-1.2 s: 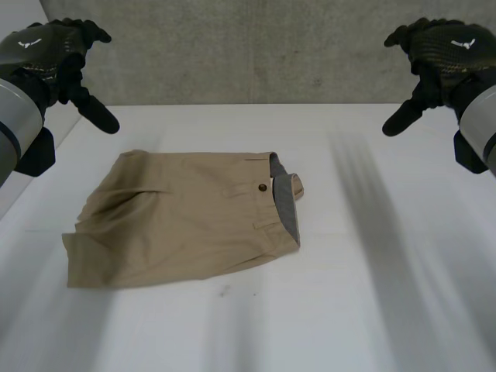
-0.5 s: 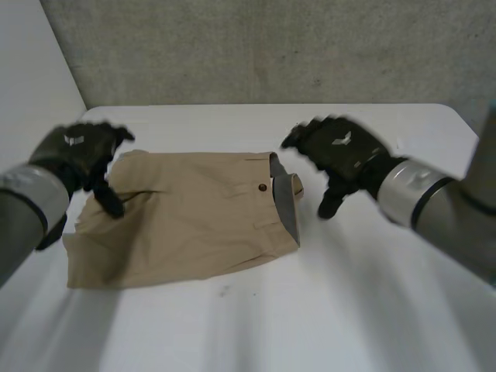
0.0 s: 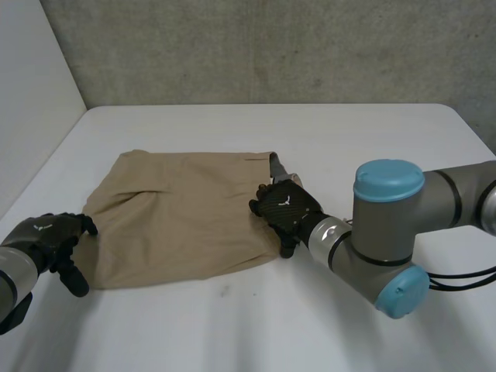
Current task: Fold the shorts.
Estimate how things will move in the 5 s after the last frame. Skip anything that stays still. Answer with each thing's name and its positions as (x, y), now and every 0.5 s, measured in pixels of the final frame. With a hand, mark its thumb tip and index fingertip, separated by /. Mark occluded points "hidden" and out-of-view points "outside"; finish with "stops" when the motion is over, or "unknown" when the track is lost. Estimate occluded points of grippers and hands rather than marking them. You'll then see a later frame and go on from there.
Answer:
khaki shorts: (184, 218) (175, 212) (193, 218) (222, 231) (254, 267) (245, 244) (239, 221) (233, 199) (229, 177) (248, 234) (265, 277)
left robot hand: (82, 291)/(95, 232) (91, 301)/(105, 241) (111, 279)/(123, 232) (129, 257)/(138, 229) (147, 280)/(161, 247) (139, 254)/(158, 197) (127, 215)/(142, 172) (115, 176)/(125, 148) (91, 132)/(97, 115) (114, 166)/(120, 150) (177, 210)/(182, 196)
right robot hand: (286, 254)/(254, 208) (295, 205)/(277, 170) (321, 209)/(309, 186) (358, 237)/(341, 217) (397, 279)/(373, 258) (365, 216)/(354, 201) (381, 182)/(371, 168) (398, 149)/(388, 135) (422, 114)/(414, 99) (417, 168)/(409, 152) (393, 232)/(381, 212)

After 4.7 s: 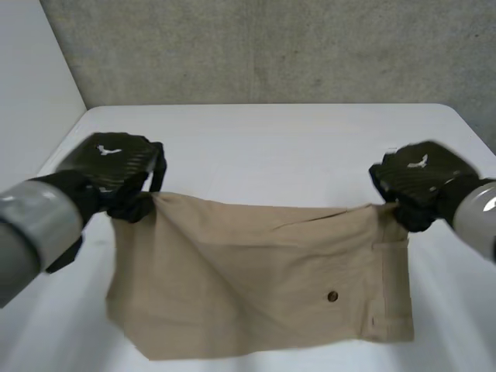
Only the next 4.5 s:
khaki shorts: (260, 277) (269, 277) (267, 279) (267, 279) (273, 280) (288, 282) (262, 293) (255, 297) stops
left robot hand: (149, 204)/(155, 191) (195, 214)/(201, 199) (168, 210)/(190, 145) (169, 236)/(190, 172) (168, 246)/(190, 182) (160, 235)/(181, 167) (143, 228)/(162, 156) (144, 202)/(157, 123) (150, 172)/(156, 84) (154, 148)/(155, 53)
right robot hand: (398, 215)/(389, 200) (390, 244)/(375, 220) (391, 261)/(363, 191) (387, 324)/(356, 260) (405, 308)/(387, 277) (378, 234)/(351, 205) (267, 277)/(208, 215) (277, 248)/(230, 173) (323, 193)/(297, 110) (360, 149)/(352, 60)

